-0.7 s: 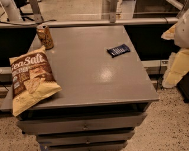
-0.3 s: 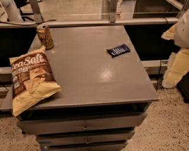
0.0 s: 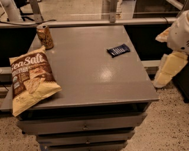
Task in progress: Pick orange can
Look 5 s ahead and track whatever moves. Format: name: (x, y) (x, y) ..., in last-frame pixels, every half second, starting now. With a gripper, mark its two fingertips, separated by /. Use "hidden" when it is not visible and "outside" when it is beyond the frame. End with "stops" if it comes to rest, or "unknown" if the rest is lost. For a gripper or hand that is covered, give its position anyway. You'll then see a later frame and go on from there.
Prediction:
robot gripper: (157, 86)/(156, 39) (125, 75)/(131, 37) (106, 67)/(116, 35) (93, 61)/(106, 32) (81, 55)/(97, 29) (71, 52)/(87, 29) (59, 48)/(75, 27) (48, 45)/(64, 25) (40, 42)/(56, 24) (37, 41)/(52, 24) (36, 38)/(47, 26)

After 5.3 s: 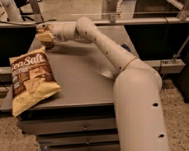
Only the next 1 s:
orange can: (45, 36) (48, 32) (51, 27)
robot gripper: (36, 37)/(44, 27) (39, 32)/(47, 22) (42, 27)/(50, 18)

